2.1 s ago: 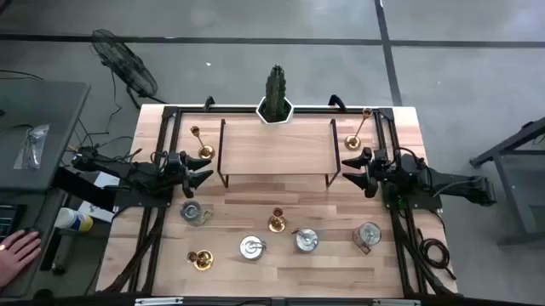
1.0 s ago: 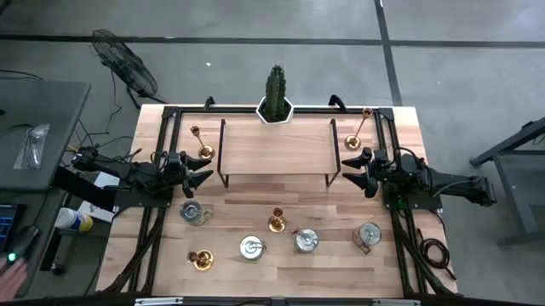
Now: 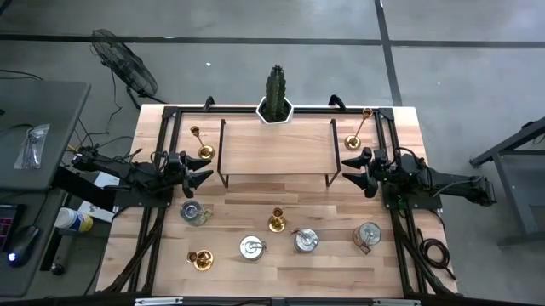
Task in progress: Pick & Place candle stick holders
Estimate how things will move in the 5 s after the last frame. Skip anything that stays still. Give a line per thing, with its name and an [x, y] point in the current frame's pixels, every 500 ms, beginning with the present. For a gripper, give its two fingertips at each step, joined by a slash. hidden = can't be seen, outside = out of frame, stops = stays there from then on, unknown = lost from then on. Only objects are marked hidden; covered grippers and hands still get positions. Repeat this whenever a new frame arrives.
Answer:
robot's right gripper: [342, 174]/[341, 162] [342, 174]/[341, 163] [342, 174]/[341, 162] [342, 174]/[341, 162] [342, 174]/[341, 163] [343, 174]/[340, 169] [351, 177]/[353, 175] [366, 189]/[373, 183] [379, 219]/[380, 205] [374, 225]/[373, 210] [370, 229]/[370, 213]

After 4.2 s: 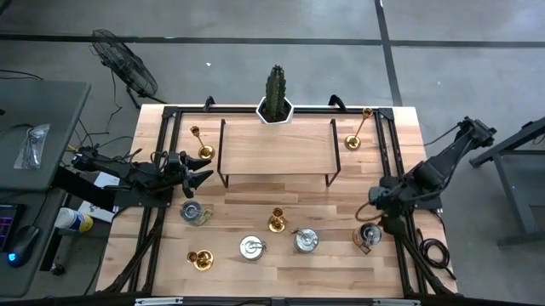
robot's right gripper: [378, 226]/[377, 211] [373, 226]/[373, 210] [369, 228]/[369, 212] [367, 229]/[368, 213] [366, 226]/[367, 214] [366, 225]/[367, 217] [366, 223]/[366, 217] stops

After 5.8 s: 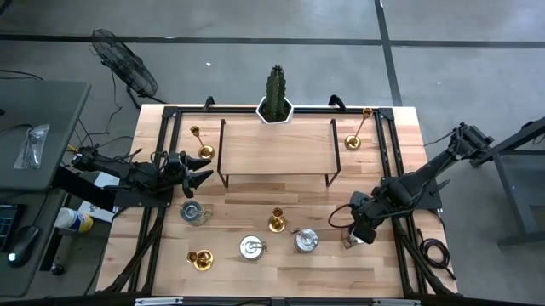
glass jar with brown contents: [354, 233] [350, 228] [344, 217] [339, 206] [333, 195] hidden hidden hidden hidden hidden hidden
robot's right gripper: [363, 223]/[363, 223] [359, 219]/[359, 219] [348, 207]/[348, 207] [339, 193]/[339, 193] [344, 198]/[348, 194] [332, 196]/[348, 186] [327, 196]/[344, 184] [324, 195]/[341, 182] [327, 200]/[344, 189] [327, 202]/[343, 189] [323, 196]/[340, 184]

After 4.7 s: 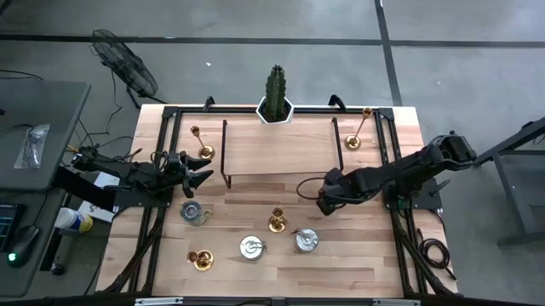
glass jar with brown contents: hidden hidden hidden hidden hidden hidden hidden [315, 201] [314, 178] [317, 144] [319, 127]
robot's right gripper: [326, 199]/[342, 186] [321, 196]/[339, 185] [320, 195]/[337, 185] [320, 196]/[337, 188] [322, 206]/[336, 194] [328, 217]/[338, 202] [326, 219]/[335, 203] [318, 218]/[325, 199] [316, 186]/[320, 165] [320, 148]/[322, 128] [318, 134]/[321, 115]

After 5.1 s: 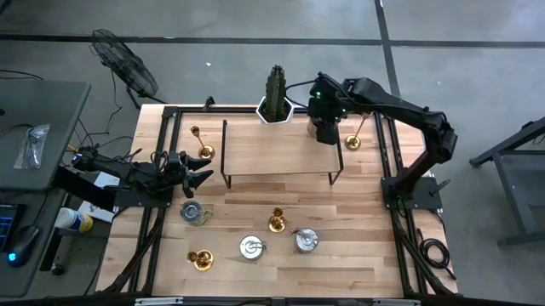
robot's right gripper: [317, 133]/[320, 114] [321, 131]/[324, 113] [321, 133]/[324, 115] [322, 133]/[325, 116] [320, 133]/[323, 116] [320, 133]/[324, 114] [320, 133]/[324, 114] [322, 131]/[327, 111] [323, 129]/[328, 108] [325, 129]/[330, 107] [326, 146]/[329, 123]

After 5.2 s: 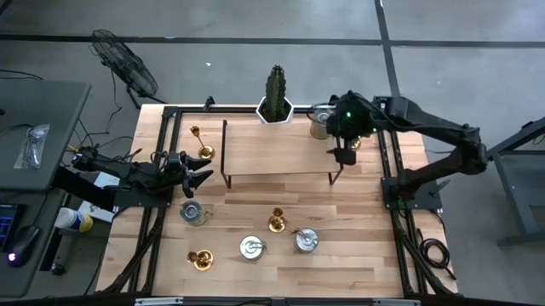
robot's right gripper: [326, 153]/[328, 130] [336, 179]/[334, 154] [348, 213]/[340, 188] [341, 237]/[334, 212] [318, 243]/[318, 219] [316, 241]/[317, 216] [315, 239]/[316, 215] [310, 251]/[308, 226] [309, 252]/[306, 228] [309, 257]/[306, 232] [307, 259]/[304, 235]

